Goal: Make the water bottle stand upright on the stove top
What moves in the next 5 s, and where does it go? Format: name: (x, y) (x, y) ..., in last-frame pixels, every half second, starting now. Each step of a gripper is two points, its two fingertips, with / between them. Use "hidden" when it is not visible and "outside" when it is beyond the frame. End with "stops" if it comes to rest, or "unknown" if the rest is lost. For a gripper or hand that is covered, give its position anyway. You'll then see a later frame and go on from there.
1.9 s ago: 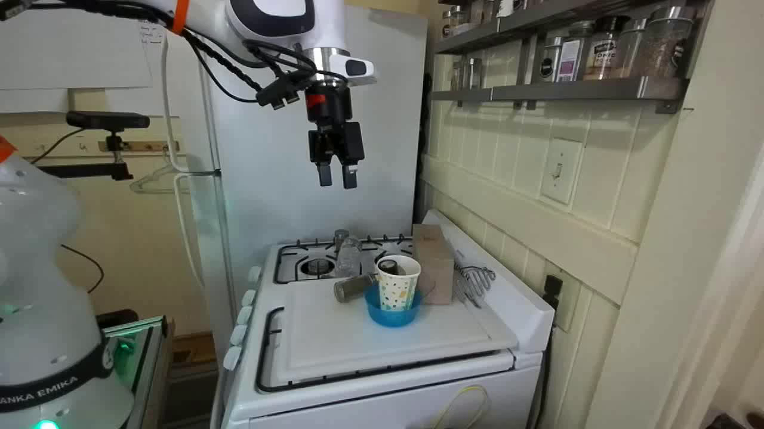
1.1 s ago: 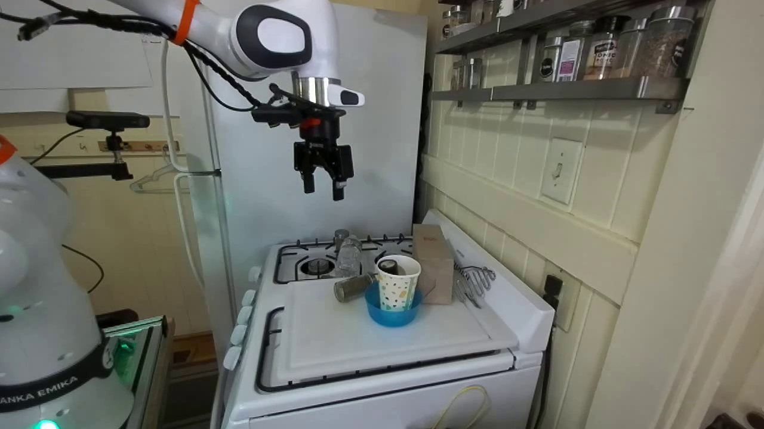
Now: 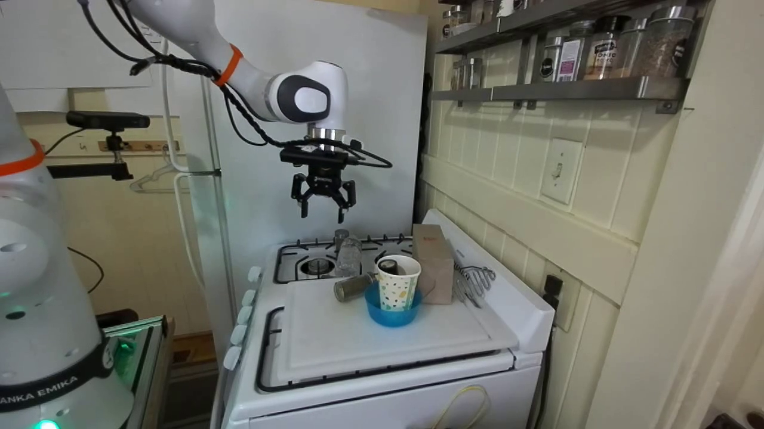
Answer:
gripper: (340, 223)/(307, 218) (362, 231)/(331, 233) (366, 223)/(338, 227) (372, 225)/(344, 227) (366, 231)/(340, 231) (362, 238)/(347, 238) (362, 238)/(346, 238) (363, 240)/(346, 240) (357, 244)/(347, 244) (359, 248)/(340, 247) (357, 250)/(344, 250)

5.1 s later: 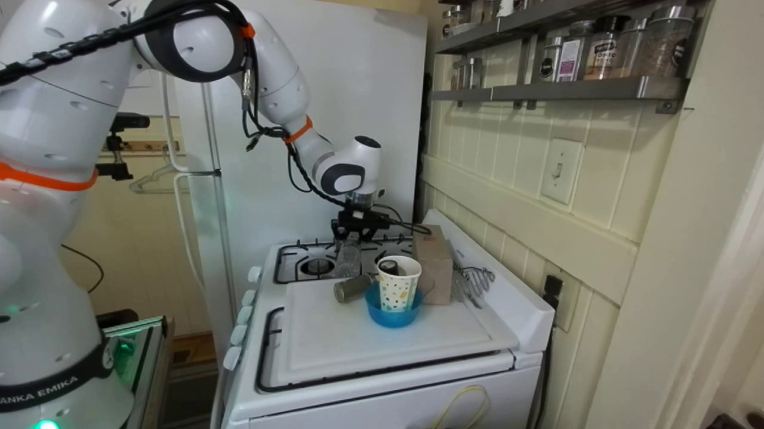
clear plastic water bottle: (349, 255) (355, 242) (363, 217) (372, 191) (378, 180) (381, 182) (385, 184) (385, 196) (387, 208) (393, 215) (394, 223)
gripper: (357, 249)/(345, 249) (364, 230)/(353, 231) (380, 200)/(370, 201) (393, 166)/(383, 165) (398, 148)/(387, 149) (406, 145)/(396, 146) (405, 150)/(396, 153) (402, 172)/(393, 175) (405, 175)/(397, 178) (405, 189)/(398, 192) (408, 190)/(400, 192)

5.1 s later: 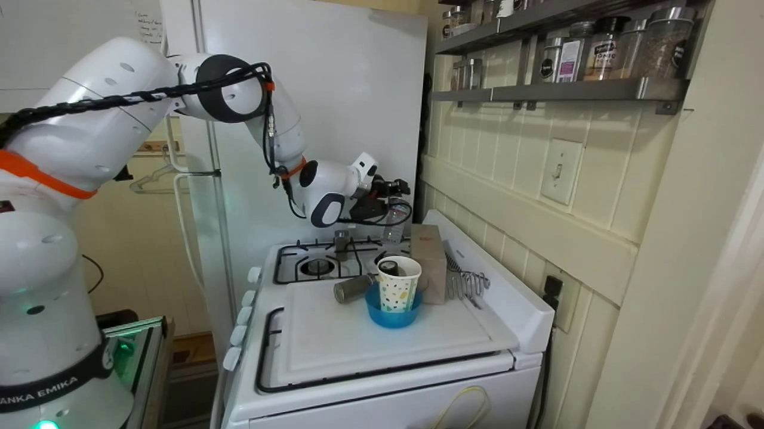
gripper: (409, 191)/(401, 193) (409, 197)/(401, 200) (409, 186)/(401, 189) (410, 184)/(403, 187) (410, 172)/(405, 175) (406, 183)/(401, 185) (409, 194)/(403, 195) (410, 194)/(404, 195) (411, 195)/(402, 196) (414, 179)/(400, 181) (417, 137)/(402, 142)

